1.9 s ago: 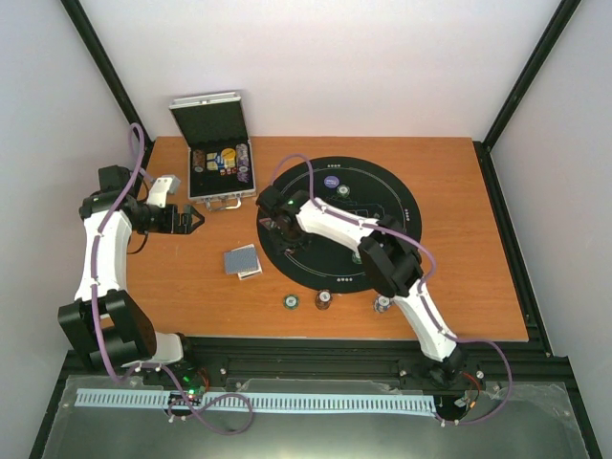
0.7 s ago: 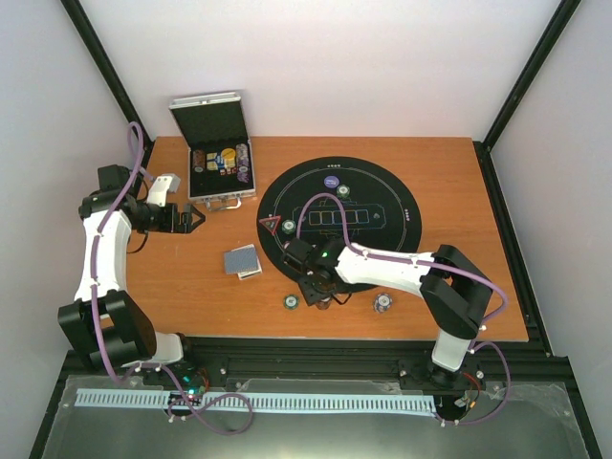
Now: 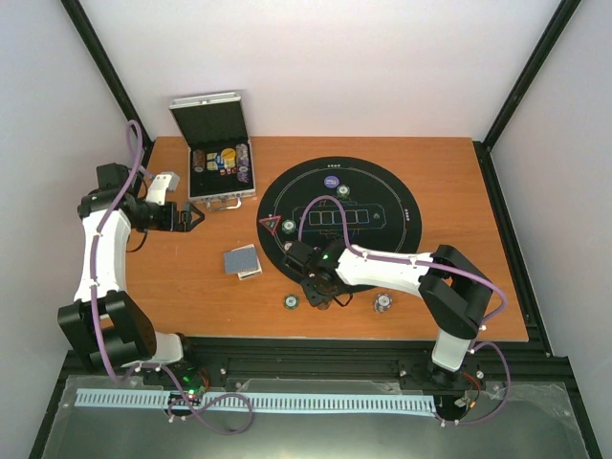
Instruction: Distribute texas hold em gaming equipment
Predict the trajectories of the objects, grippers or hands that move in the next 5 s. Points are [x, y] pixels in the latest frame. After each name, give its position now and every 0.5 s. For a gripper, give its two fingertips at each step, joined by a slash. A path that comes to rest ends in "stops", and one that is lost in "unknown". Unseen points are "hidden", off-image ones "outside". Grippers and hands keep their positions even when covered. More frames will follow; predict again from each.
black and red poker chip: hidden hidden [327, 302] [331, 304] [331, 304] hidden [332, 304] [334, 305] [334, 305] [341, 313] [345, 317]
black and red chip stack: hidden hidden hidden hidden hidden hidden hidden hidden hidden [339, 206] [352, 193]
robot's right gripper: [315, 297]/[330, 289] [315, 297]/[332, 289] [318, 295]/[330, 289] [313, 295]/[334, 284] [313, 304]/[341, 291] [314, 310]/[341, 297] [317, 308]/[340, 297] [323, 304]/[338, 297] [321, 298]/[335, 291] [323, 248]/[337, 244] [345, 193]/[358, 192]

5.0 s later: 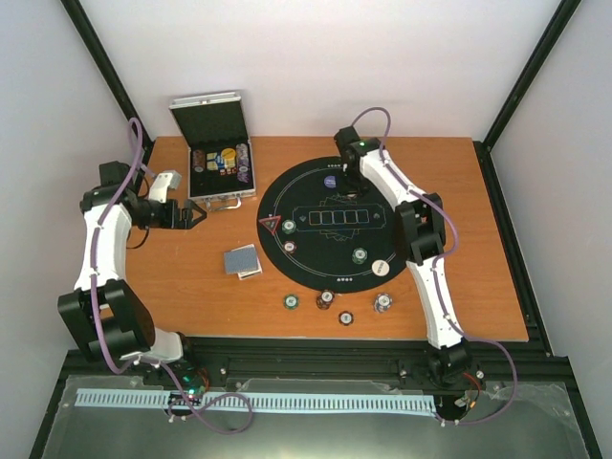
black and red chip stack: [325, 298] [325, 298] [325, 298] [325, 298] [325, 298] hidden hidden hidden hidden [387, 247] [385, 246]
robot's right gripper: [343, 194]/[356, 193] [354, 186]/[369, 186] [352, 183]/[374, 184] [311, 233]/[339, 222] [311, 299]/[340, 284] [312, 305]/[336, 292] [316, 303]/[331, 295] [316, 300]/[329, 293] [345, 260]/[360, 257] [378, 244]/[393, 244] [377, 244]/[392, 244]

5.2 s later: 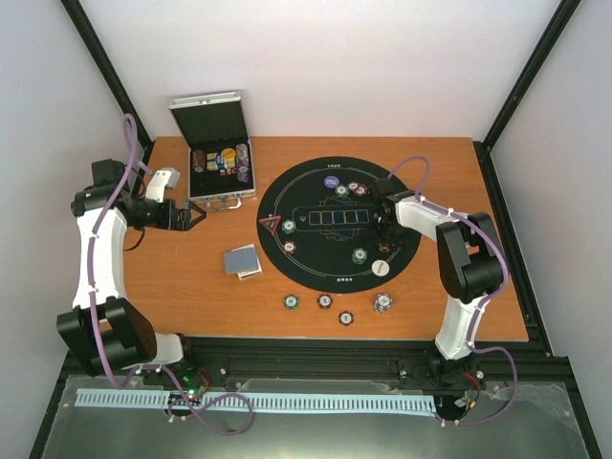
purple and white chip stack: [383, 301] [383, 301] [383, 301] [383, 301] [383, 301] hidden hidden hidden [306, 223] stops
robot's right gripper: [374, 245]/[395, 245] [377, 236]/[406, 238] [371, 288]/[403, 291] [370, 298]/[395, 299] [374, 299]/[392, 300] [377, 300]/[392, 300] [362, 264]/[378, 265] [308, 218]/[322, 216] [298, 220]/[311, 218] [299, 226]/[312, 224] [304, 211]/[325, 209]

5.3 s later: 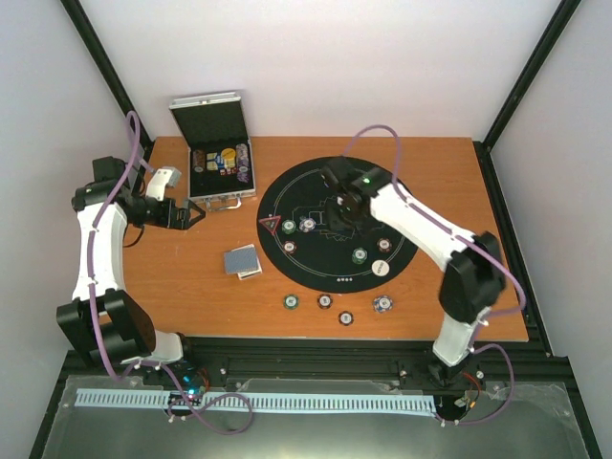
purple and white chip stack: [382, 303] [382, 303] [382, 303] [382, 303] hidden hidden [371, 190] [378, 189] stops
robot's right gripper: [332, 226]/[357, 223] [373, 292]/[402, 291] [370, 300]/[395, 300] [372, 302]/[391, 302] [374, 300]/[389, 300] [361, 248]/[376, 248] [365, 189]/[379, 190] [371, 190]/[384, 191] [373, 190]/[385, 192] [368, 188]/[390, 191] [368, 218]/[398, 220]

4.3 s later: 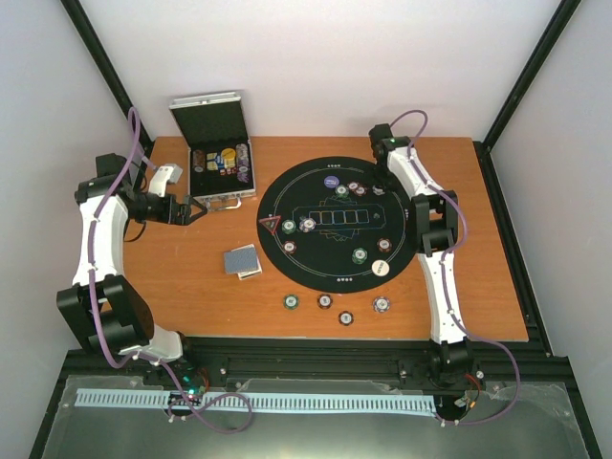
purple and white chip stack: [382, 304] [382, 304] [382, 304] hidden hidden hidden hidden hidden [378, 239] [368, 242] [367, 243]
robot's right gripper: [368, 188]/[388, 191] [378, 192]/[404, 196] [365, 285]/[396, 284] [366, 303]/[394, 304] [369, 304]/[389, 304] [373, 305]/[391, 306] [374, 302]/[390, 302] [371, 252]/[386, 254] [370, 238]/[384, 239] [362, 242]/[375, 242] [360, 242]/[374, 242]

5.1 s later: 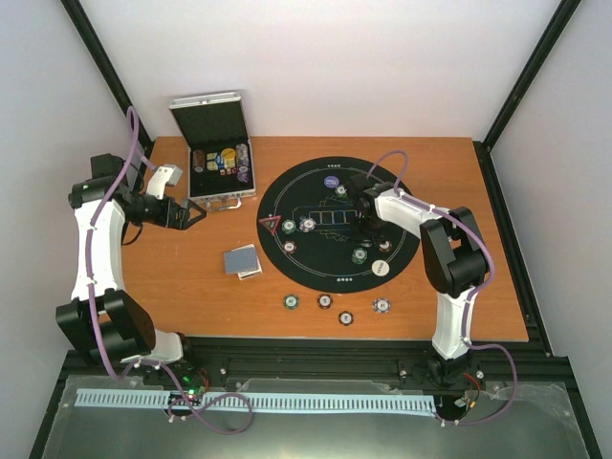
robot's left gripper: [180, 208]/[205, 214] [180, 208]/[205, 214] [178, 209]/[204, 216] [187, 228]/[207, 245] [219, 245]/[228, 272] [230, 246]/[232, 277] [233, 249]/[233, 279] [233, 249]/[233, 279] [233, 251]/[234, 275] stops
robot's right gripper: [359, 242]/[374, 242] [358, 242]/[375, 242] [351, 222]/[360, 222] [353, 233]/[362, 232] [353, 229]/[367, 228] [341, 210]/[363, 211] [332, 222]/[353, 223] [326, 227]/[347, 228] [324, 233]/[346, 235] stops

